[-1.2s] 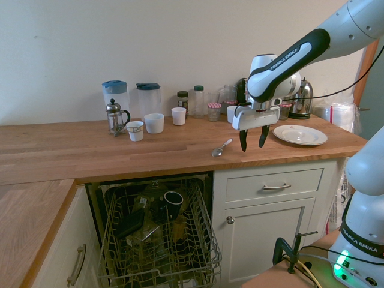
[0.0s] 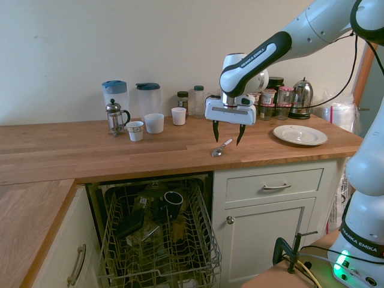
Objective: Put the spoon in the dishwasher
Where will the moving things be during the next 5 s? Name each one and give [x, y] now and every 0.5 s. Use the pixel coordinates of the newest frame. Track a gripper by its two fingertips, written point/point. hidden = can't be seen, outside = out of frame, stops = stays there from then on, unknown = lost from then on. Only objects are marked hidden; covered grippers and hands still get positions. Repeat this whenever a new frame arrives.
metal spoon with white handle: [221, 148] [221, 148] [221, 148] [221, 148] [221, 148] [221, 148] [221, 148] [208, 170] [194, 195] [187, 211] [187, 221]
white gripper with black fingers: [217, 142]/[237, 145] [214, 145]/[231, 149] [212, 147]/[228, 151] [212, 148]/[226, 151] [216, 148]/[223, 150] [220, 148]/[223, 150] [220, 148]/[222, 149] [207, 170]/[210, 171] [193, 197]/[196, 197] [186, 213]/[189, 212] [186, 223]/[189, 223]

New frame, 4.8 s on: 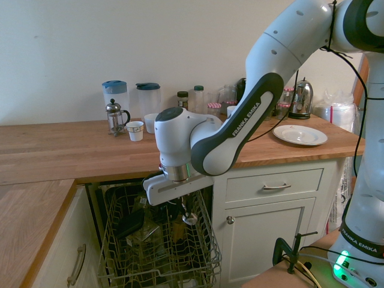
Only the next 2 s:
metal spoon with white handle: [187, 214] [187, 233] [187, 247] [185, 249] [181, 253]
white gripper with black fingers: [186, 216]/[189, 215] [186, 235]/[189, 234] [186, 248]/[189, 248] [184, 250]/[188, 249] [180, 245]/[192, 242]

